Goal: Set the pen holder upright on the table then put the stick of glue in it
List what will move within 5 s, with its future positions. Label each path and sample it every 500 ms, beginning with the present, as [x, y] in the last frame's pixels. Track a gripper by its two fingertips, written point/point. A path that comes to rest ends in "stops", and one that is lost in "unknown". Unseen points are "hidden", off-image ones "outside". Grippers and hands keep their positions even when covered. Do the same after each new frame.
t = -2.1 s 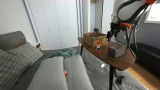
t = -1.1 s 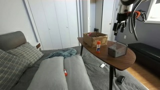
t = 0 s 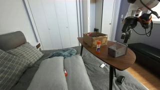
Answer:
mesh pen holder: [118, 50] [117, 50] [116, 50] [115, 50] [115, 50] [115, 50] [117, 46] [119, 42] [118, 40] [117, 42] [117, 43]
gripper: [126, 43]/[123, 40] [123, 45]/[121, 41] [121, 44]/[120, 42] [119, 42]/[119, 41] [119, 45]/[117, 43] [119, 48]/[117, 46] [118, 45]/[118, 44] [120, 38]/[120, 38] [117, 36]/[117, 36] [116, 39]/[116, 40] [116, 40]/[115, 42]

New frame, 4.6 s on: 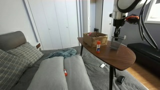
orange glue stick: [98, 47] [98, 47] [98, 47] [98, 47] [98, 47] [99, 47] [104, 49] [104, 49] [105, 49] stops
gripper: [116, 40]/[116, 40] [116, 40]/[115, 41] [113, 34]/[112, 38] [106, 36]/[104, 40] [100, 40]/[97, 44] [98, 43]/[97, 45] [98, 38]/[98, 38] [102, 37]/[101, 38] [104, 40]/[107, 44] [105, 43]/[110, 47] [104, 45]/[110, 49]

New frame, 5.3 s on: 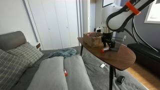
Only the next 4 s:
orange glue stick: [106, 50] [106, 49] [106, 44] [108, 33] [114, 31] [115, 34] [118, 44] stops
gripper: [105, 47]/[110, 50] [106, 49]/[108, 51] [106, 45]/[108, 46] [109, 32]/[111, 34] [115, 32]/[116, 33] [116, 35]/[117, 35] [115, 37]/[116, 38] [115, 33]/[116, 35] [118, 27]/[119, 30]

